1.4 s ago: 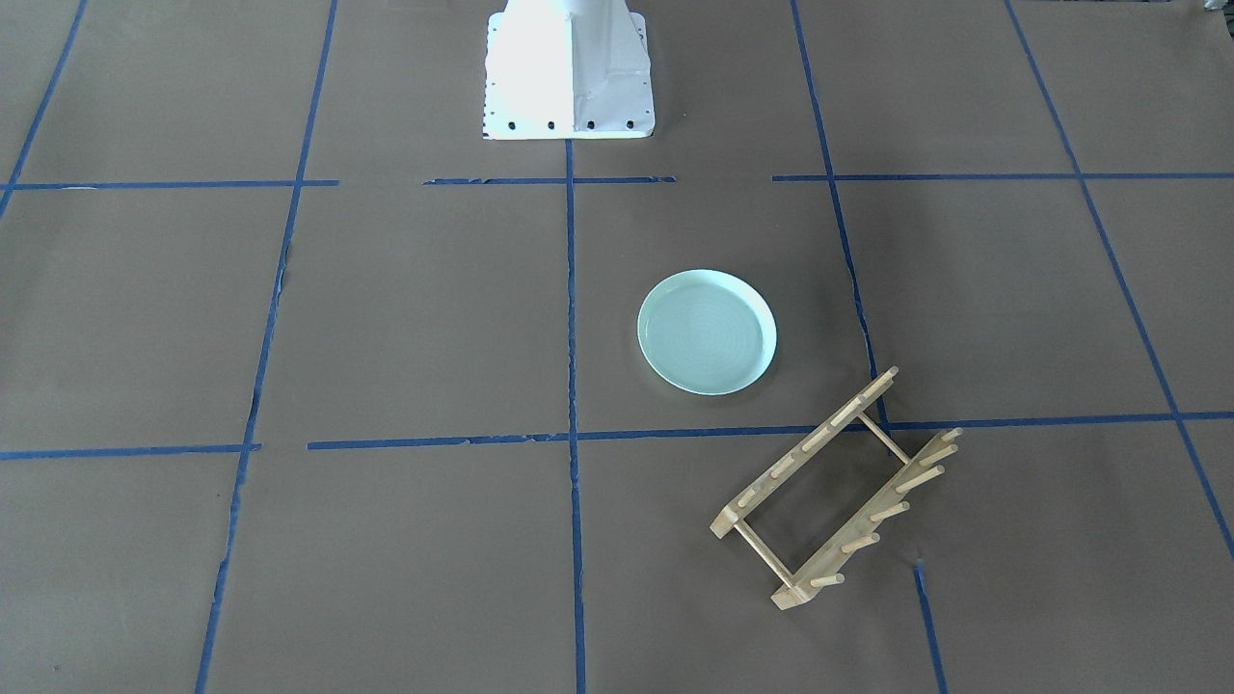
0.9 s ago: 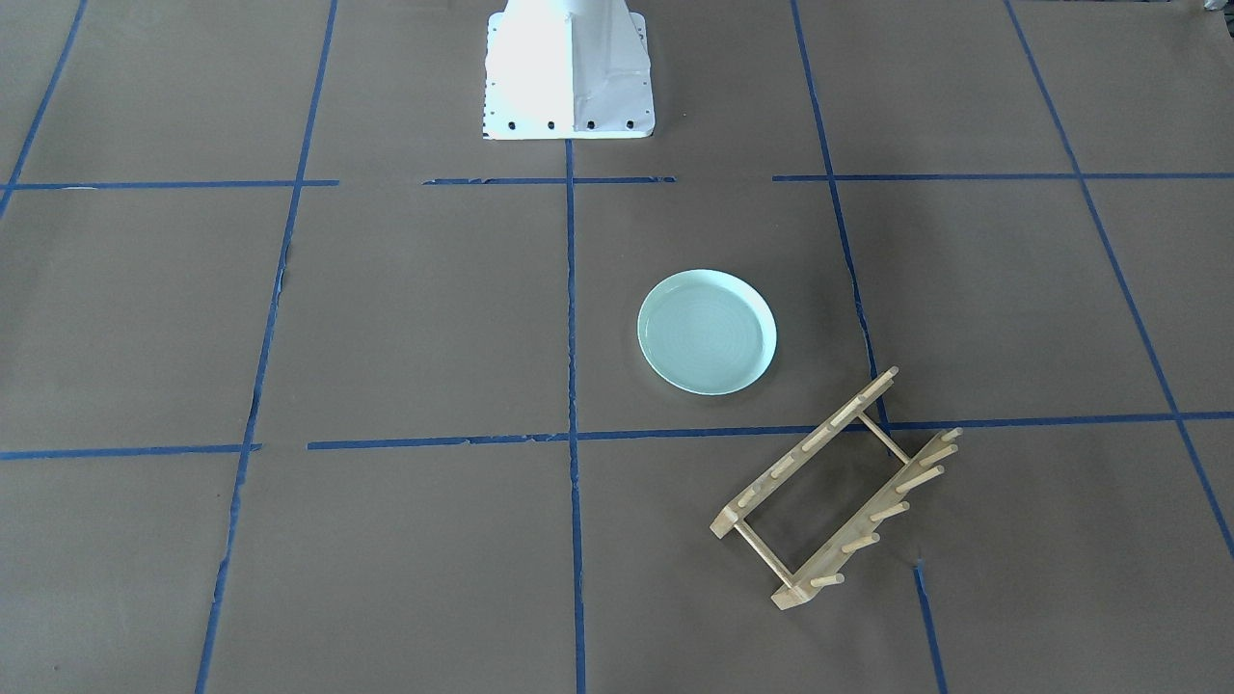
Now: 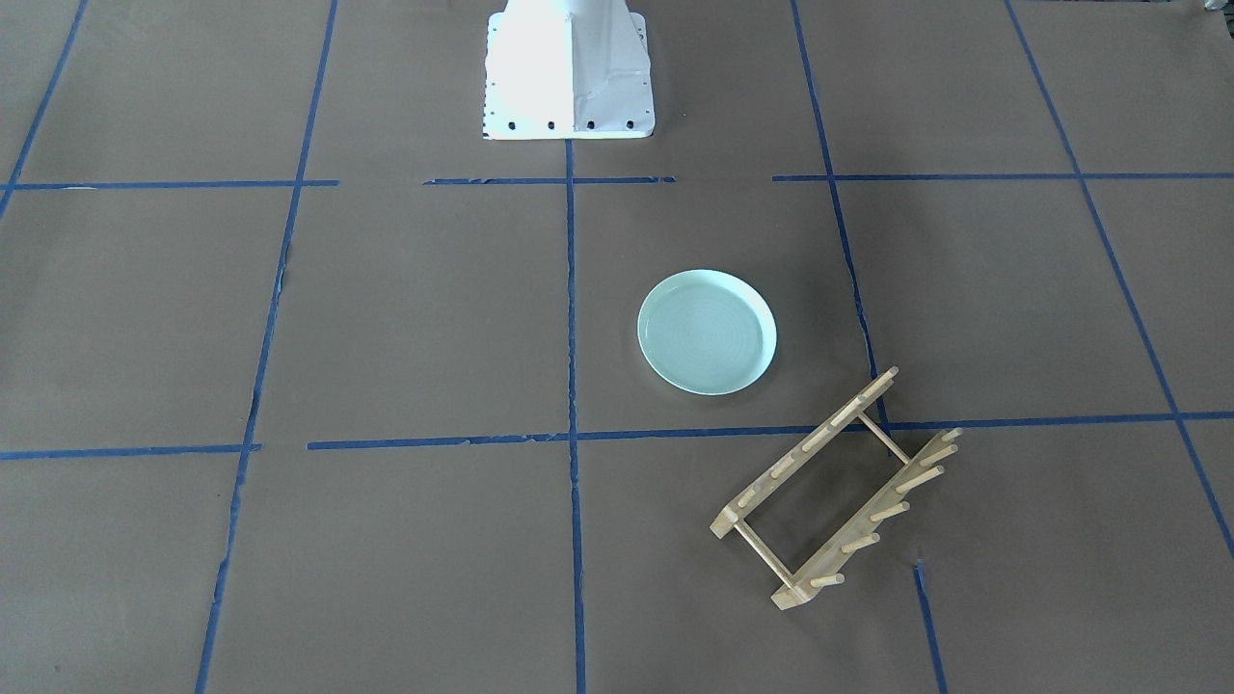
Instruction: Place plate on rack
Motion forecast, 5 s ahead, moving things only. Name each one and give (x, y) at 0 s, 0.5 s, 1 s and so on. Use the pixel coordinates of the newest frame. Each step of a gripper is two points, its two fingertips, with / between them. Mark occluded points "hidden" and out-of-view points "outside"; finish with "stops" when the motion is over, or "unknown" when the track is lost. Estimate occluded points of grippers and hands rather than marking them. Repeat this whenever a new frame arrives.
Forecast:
light green plate: (708, 332) (708, 332) (708, 332) (708, 332) (708, 332) (708, 332) (709, 333) (716, 334) (734, 324) (773, 355) (839, 441)
robot's left gripper: outside outside/(1192, 241) (1020, 285)/(958, 284) (786, 306)/(721, 319) (695, 347)/(632, 366) (675, 354)/(621, 370) (653, 361)/(640, 365) (651, 353)/(649, 354) (665, 312)/(663, 312) (742, 317)/(740, 317) (821, 389)/(820, 388)

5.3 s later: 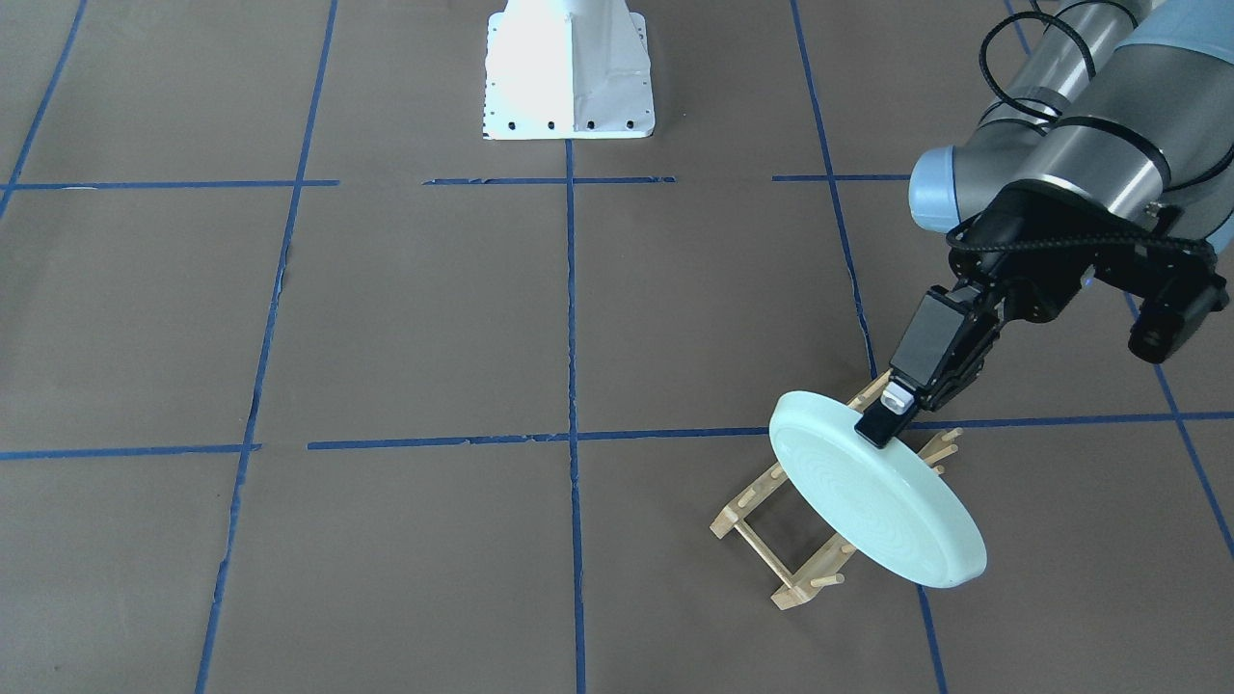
light green plate: (877, 490) (887, 515) (864, 510) (838, 502) (835, 510) (819, 518) stops
robot's left gripper: (866, 439)/(865, 438) (882, 476)/(881, 475) (836, 467)/(836, 466) (822, 468)/(821, 468) (818, 481)/(817, 481) (817, 487)/(806, 483) (874, 453)/(838, 434) (1089, 410)/(1024, 396) outside outside outside

